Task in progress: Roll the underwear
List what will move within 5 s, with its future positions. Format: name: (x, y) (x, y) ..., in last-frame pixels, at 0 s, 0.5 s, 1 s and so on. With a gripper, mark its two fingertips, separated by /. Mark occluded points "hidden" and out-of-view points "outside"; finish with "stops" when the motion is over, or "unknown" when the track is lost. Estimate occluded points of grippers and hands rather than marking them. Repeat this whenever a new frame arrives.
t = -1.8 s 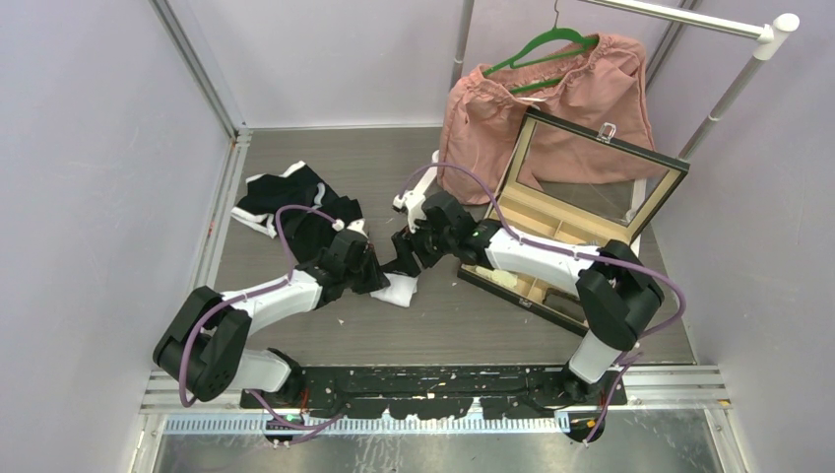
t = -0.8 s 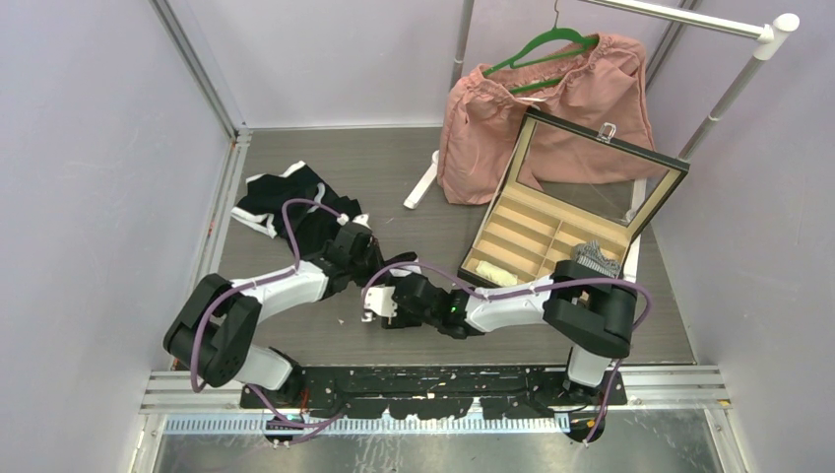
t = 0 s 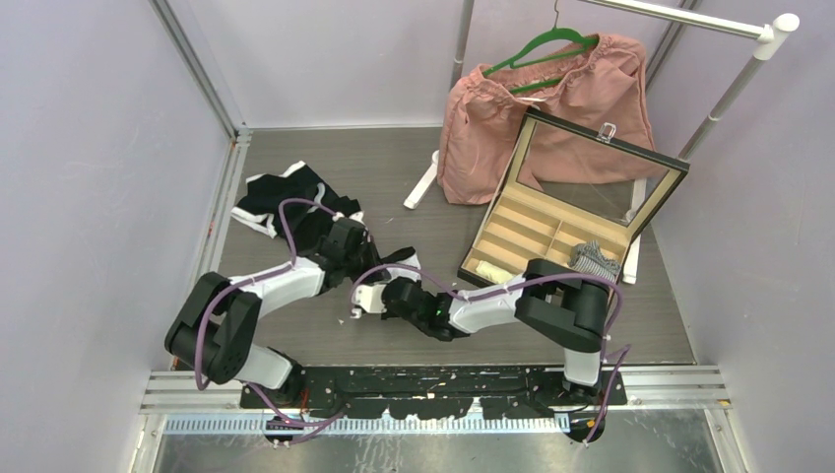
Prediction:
white underwear with black trim: (401, 270) (399, 275) (399, 276) (403, 271) (428, 245) (489, 240) (527, 239) (522, 243) (516, 248) (511, 250) (507, 250)
robot's left gripper: (388, 275)/(388, 275) (370, 268)/(371, 268) (362, 275)/(363, 275) (362, 276)/(363, 276) (365, 278)/(366, 278) (373, 285)/(374, 285) stops
robot's right gripper: (398, 285)/(398, 284) (398, 291)/(399, 288) (402, 280)/(403, 278) (410, 271)/(411, 269) (438, 244)/(439, 243) (517, 212)/(519, 210) (533, 221)/(535, 219) (524, 230)/(525, 227) (506, 242)/(508, 240) (496, 256)/(497, 254) (499, 254)/(501, 252)

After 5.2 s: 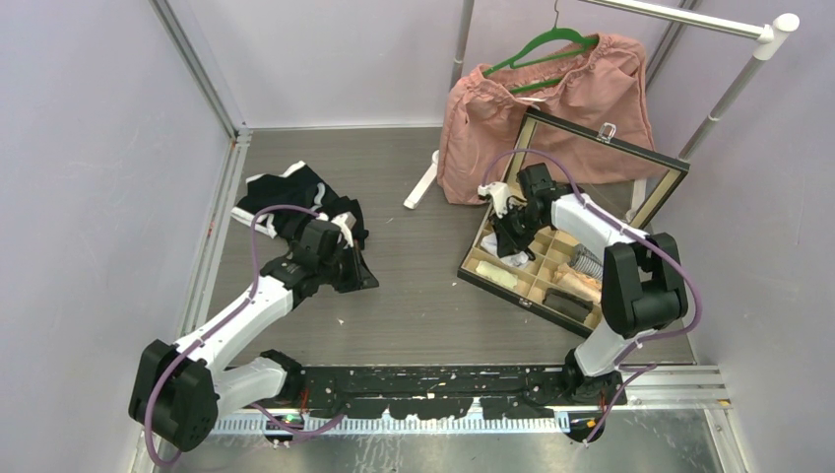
robot's right gripper: (500, 254)/(502, 252) (503, 253)/(504, 252) (501, 252)/(502, 251) (494, 253)/(495, 252) (493, 254)/(495, 252) (504, 256)/(505, 254) (509, 258)/(512, 255) (511, 251)/(522, 243) (513, 247)/(526, 237) (514, 252)/(518, 248) (510, 254)/(519, 248)

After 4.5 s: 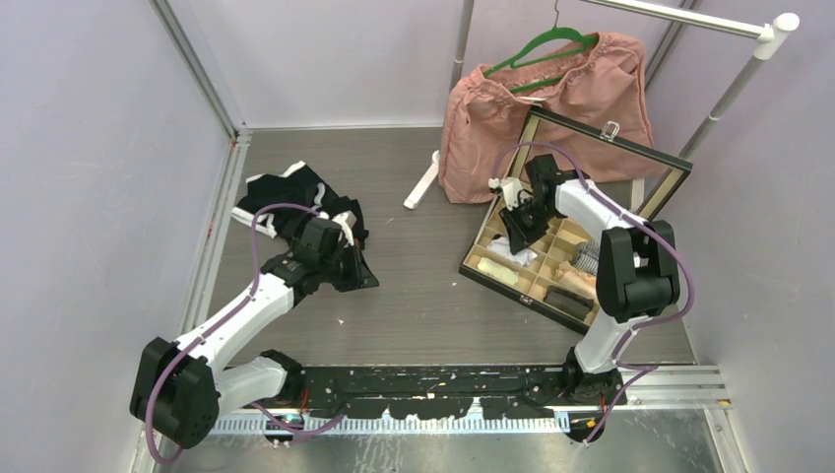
robot's right gripper: (513, 252)/(517, 249) (510, 254)/(520, 247) (513, 224)/(529, 216) (510, 244)/(523, 246) (520, 253)/(533, 256) (527, 241)/(543, 245) (511, 228)/(514, 229) (503, 234)/(503, 234) (509, 222)/(520, 224) (512, 248)/(530, 245) (511, 253)/(528, 244)

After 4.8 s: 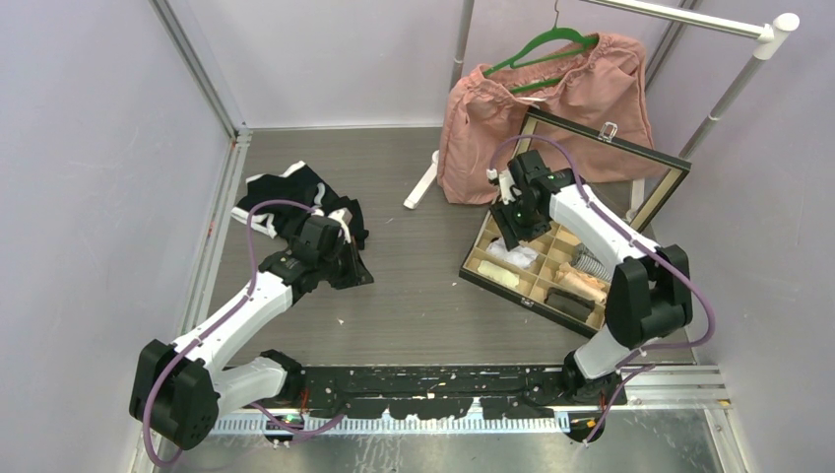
white underwear with black trim: (513, 252) (513, 252) (496, 257) (469, 262) (441, 268) (432, 270) (424, 273) (416, 275) (408, 278) (400, 280) (392, 283)
robot's left gripper: (371, 279)/(372, 279) (370, 280)/(371, 280) (370, 279)/(371, 279) (370, 278)/(371, 278) (361, 278)/(362, 277) (333, 287)/(336, 286) (336, 287)/(340, 285) (346, 277)/(351, 275) (342, 275)/(347, 273) (341, 277)/(345, 276) (336, 281)/(341, 279)
robot's right gripper: (509, 249)/(527, 240) (512, 258)/(527, 248) (513, 260)/(515, 259) (494, 247)/(494, 247) (425, 265)/(426, 264) (373, 285)/(383, 281) (383, 256)/(404, 250) (402, 253)/(431, 242) (386, 272)/(407, 262) (380, 281)/(401, 272) (358, 284)/(378, 276)

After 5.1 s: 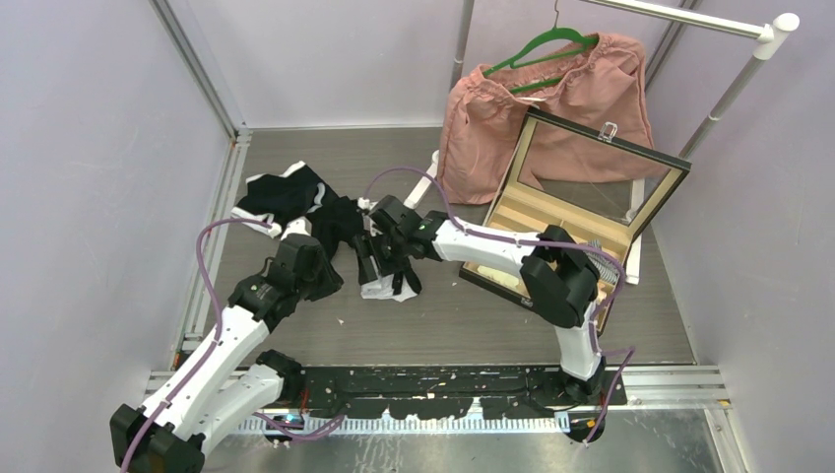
white underwear with black trim: (390, 284) (392, 284) (394, 284) (396, 284) (397, 284) (399, 284) (401, 284) (403, 284) stops
robot's left gripper: (335, 282)/(341, 279) (343, 274)/(361, 268) (364, 278)/(386, 273) (367, 277)/(374, 276) (349, 288)/(363, 285) (346, 286)/(366, 282) (383, 279)/(402, 279) (408, 282)/(413, 282) (386, 288)/(389, 288) (355, 277)/(364, 276) (345, 291)/(365, 287)
robot's right gripper: (360, 282)/(381, 275) (401, 257)/(424, 254) (398, 271)/(424, 270) (393, 279)/(415, 279) (412, 279)/(414, 279) (430, 279)/(442, 275) (426, 262)/(430, 262) (411, 276)/(411, 276) (419, 280)/(419, 280) (428, 277)/(429, 277) (418, 270)/(426, 269)

